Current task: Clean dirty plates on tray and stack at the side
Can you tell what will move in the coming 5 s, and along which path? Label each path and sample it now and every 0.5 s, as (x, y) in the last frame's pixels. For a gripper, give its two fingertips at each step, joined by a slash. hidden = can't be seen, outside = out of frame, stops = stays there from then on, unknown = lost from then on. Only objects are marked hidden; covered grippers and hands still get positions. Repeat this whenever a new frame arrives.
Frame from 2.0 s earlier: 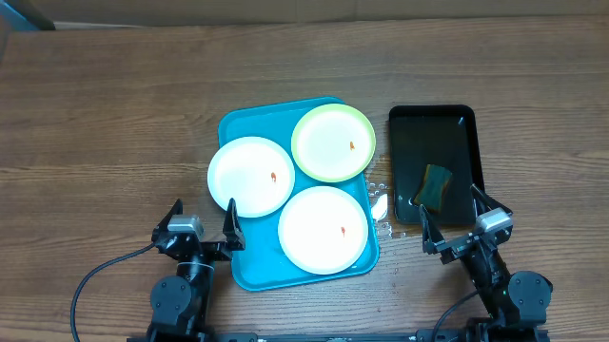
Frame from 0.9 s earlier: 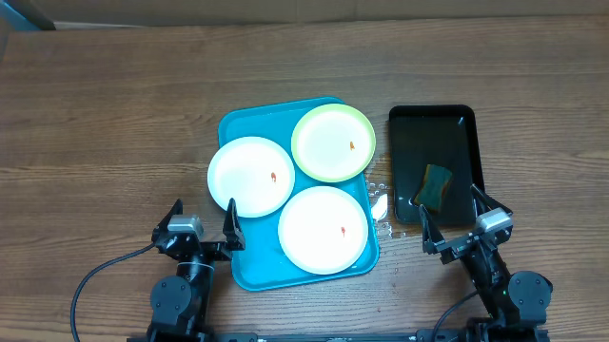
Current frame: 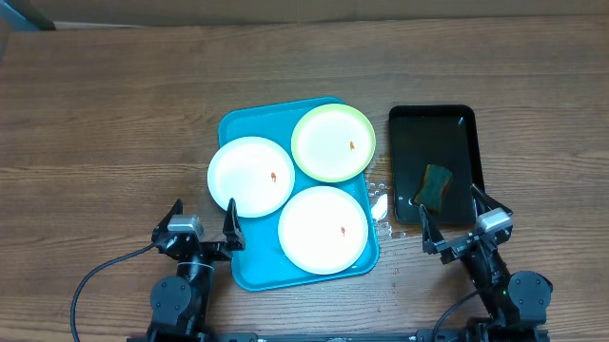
robot's left gripper: (181, 202)/(230, 201) (181, 202)/(230, 201) (181, 202)/(230, 201) (181, 202)/(230, 201) (181, 202)/(230, 201) (181, 202)/(230, 201) (181, 202)/(230, 201) (192, 201)/(240, 205) (209, 197)/(256, 212) (202, 187)/(253, 192) (230, 193)/(274, 195)
robot's right gripper: (422, 206)/(470, 187) (422, 207)/(470, 188) (422, 207)/(470, 188) (422, 207)/(470, 188) (422, 206)/(470, 188) (422, 206)/(470, 188) (422, 207)/(470, 188) (414, 213)/(460, 189) (408, 230)/(445, 197) (417, 185)/(453, 168) (420, 167)/(455, 181)

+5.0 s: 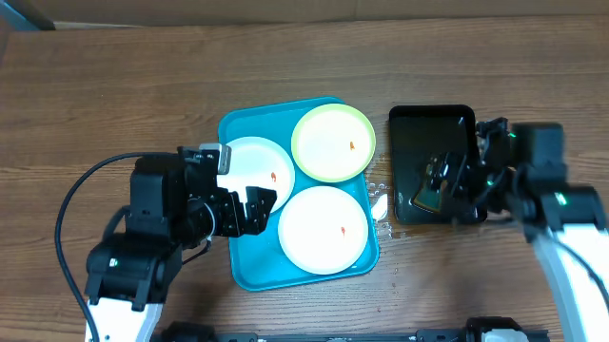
green and yellow sponge: (431, 190) (431, 191) (431, 182) (433, 181) (432, 184) (432, 187) (431, 191) (431, 191) (431, 188) (433, 187) (413, 194)
robot's left gripper: (230, 193)/(274, 195) (237, 210)/(275, 210) (227, 193)/(275, 204) (227, 194)/(275, 206) (227, 194)/(275, 206) (227, 194)/(275, 206) (227, 194)/(275, 206) (227, 194)/(275, 206) (227, 194)/(275, 206) (225, 198)/(273, 209) (205, 209)/(255, 205)
robot's right gripper: (420, 167)/(455, 181) (430, 181)/(442, 187) (433, 173)/(442, 178) (429, 187)/(438, 192) (429, 181)/(441, 187) (435, 168)/(453, 177) (425, 177)/(443, 185) (431, 197)/(433, 199) (435, 186)/(436, 186) (434, 193)/(434, 193) (428, 168)/(428, 168)

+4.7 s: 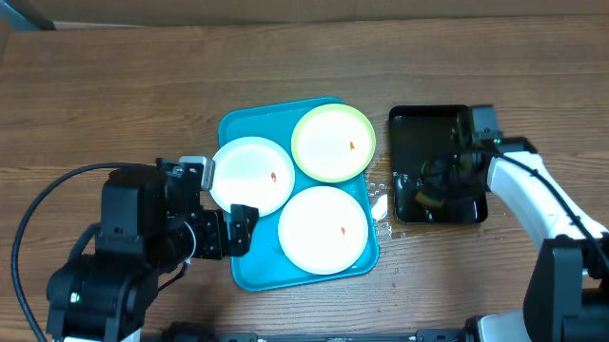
green and yellow sponge: (434, 187) (400, 199) (365, 211) (342, 221) (335, 226) (329, 231) (353, 219) (397, 195) (442, 172) (445, 188) (445, 186)
white plate with pinkish rim: (323, 230) (323, 230) (323, 230) (322, 230) (322, 230) (322, 231) (319, 232) (314, 234) (309, 236) (315, 212) (331, 173)
robot's left gripper: (207, 210)/(258, 213) (221, 222)/(256, 217) (265, 243)/(279, 242) (265, 239)/(281, 237) (282, 230)/(283, 230) (279, 238)/(280, 238) (276, 241)/(277, 241) (274, 244)/(274, 244) (265, 246)/(265, 246) (268, 227)/(268, 227) (285, 177)/(285, 177)
robot's right gripper: (435, 184)/(436, 184) (403, 173)/(403, 173) (350, 216)/(351, 216) (344, 220)/(344, 220) (338, 220)/(338, 220) (325, 234)/(325, 234) (353, 218)/(354, 218) (376, 209)/(376, 209) (452, 163)/(452, 163) (440, 178)/(457, 189) (491, 156)/(513, 185)

